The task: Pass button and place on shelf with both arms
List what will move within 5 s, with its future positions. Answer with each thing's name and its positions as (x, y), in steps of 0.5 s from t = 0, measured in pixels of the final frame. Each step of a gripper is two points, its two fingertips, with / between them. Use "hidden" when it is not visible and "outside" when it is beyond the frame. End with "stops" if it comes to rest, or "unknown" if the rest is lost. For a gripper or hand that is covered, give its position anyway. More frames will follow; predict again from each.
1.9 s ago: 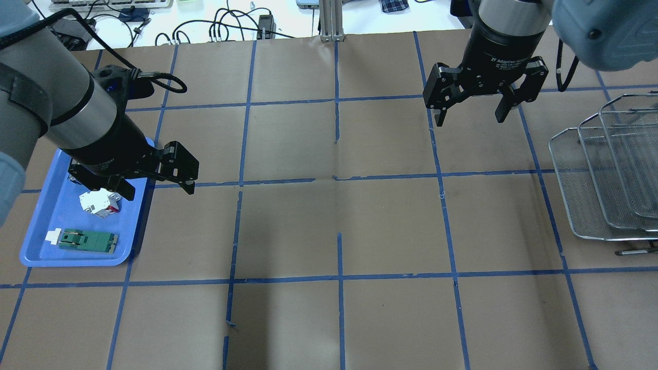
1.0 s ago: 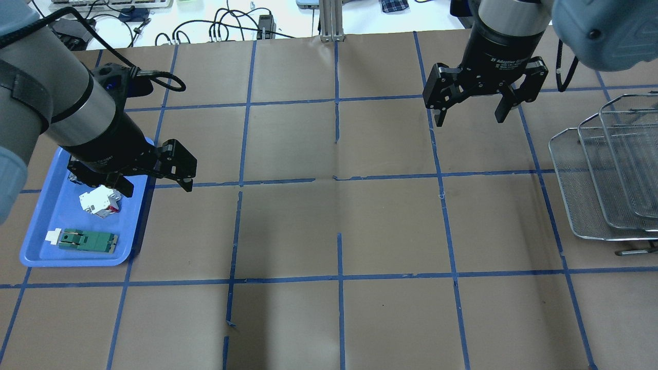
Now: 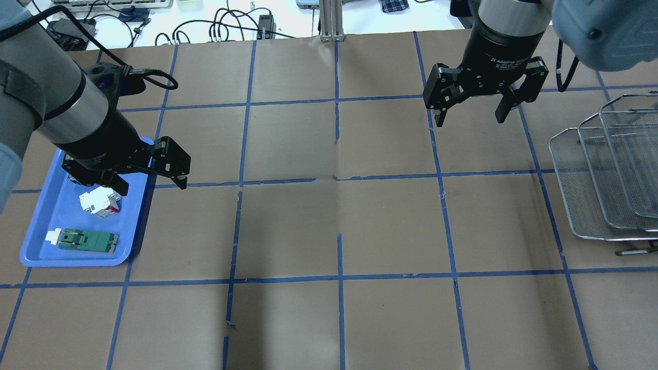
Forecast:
robot's left gripper: (130, 190)/(183, 184) (117, 189)/(171, 180) (98, 178)/(150, 163) (68, 187)/(109, 157) (57, 192)/(85, 157) (52, 178)/(72, 144) (54, 181)/(70, 150) (63, 185)/(77, 155) (69, 192)/(81, 163) (76, 188)/(83, 170) (72, 177)/(77, 163)
robot's right gripper: (440, 123)/(497, 119) (440, 122)/(496, 119) (440, 122)/(496, 119) (440, 122)/(496, 119) (440, 122)/(496, 119) (440, 123)/(496, 119) (440, 122)/(496, 119) (440, 122)/(496, 119) (440, 122)/(496, 119) (440, 122)/(496, 119) (451, 118)/(509, 114)

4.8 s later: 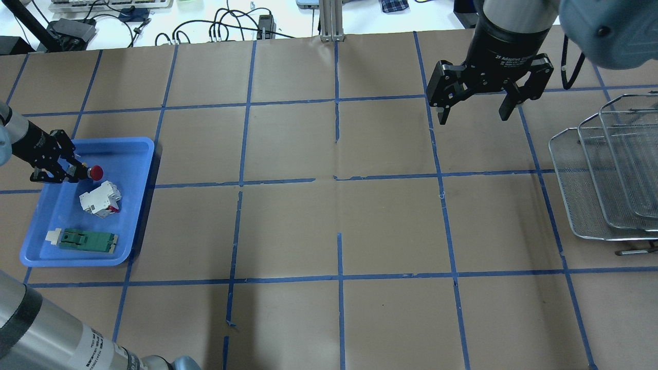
red push button: (85, 173) (106, 147) (152, 124) (250, 116) (343, 129) (373, 135) (396, 134) (408, 133) (412, 133) (417, 133) (419, 134)
robot's left gripper: (75, 181)/(80, 168) (75, 162)/(81, 148) (136, 132)/(140, 116) (252, 128)/(253, 111) (330, 145)/(329, 127) (360, 153)/(357, 134) (382, 150)/(378, 130) (389, 152)/(385, 132) (390, 152)/(386, 132) (393, 151)/(388, 131) (405, 152)/(397, 129)
robot's right gripper: (444, 120)/(501, 117) (487, 103)/(549, 100) (562, 86)/(623, 94) (539, 85)/(580, 106) (494, 81)/(517, 115) (481, 67)/(493, 106) (454, 98)/(466, 137) (417, 119)/(433, 155) (408, 125)/(424, 155) (406, 129)/(414, 145) (407, 130)/(413, 143)

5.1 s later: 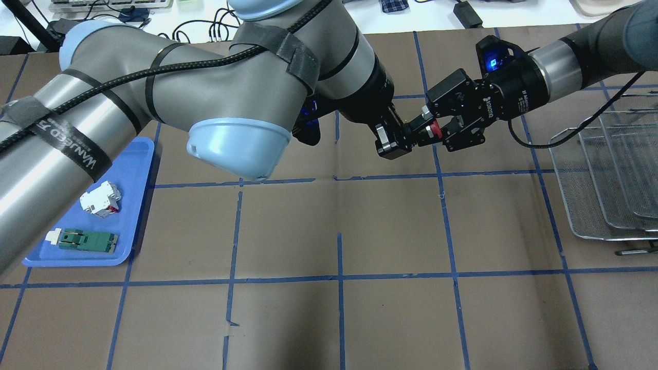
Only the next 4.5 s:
red push button: (419, 134) (422, 129) (493, 124) (605, 119) hidden hidden hidden hidden hidden hidden
robot's left gripper: (404, 151)/(396, 127) (384, 137)/(377, 113) (280, 109)/(285, 86) (180, 112)/(207, 89) (128, 135)/(183, 120) (105, 159)/(163, 155) (119, 164)/(175, 162) (123, 160)/(178, 158) (120, 156)/(175, 155) (119, 154)/(174, 154)
robot's right gripper: (407, 129)/(413, 143) (414, 124)/(421, 136) (476, 127)/(488, 130) (600, 115)/(617, 112) outside outside outside (606, 115)/outside (484, 123)/(545, 113) (451, 124)/(514, 120)

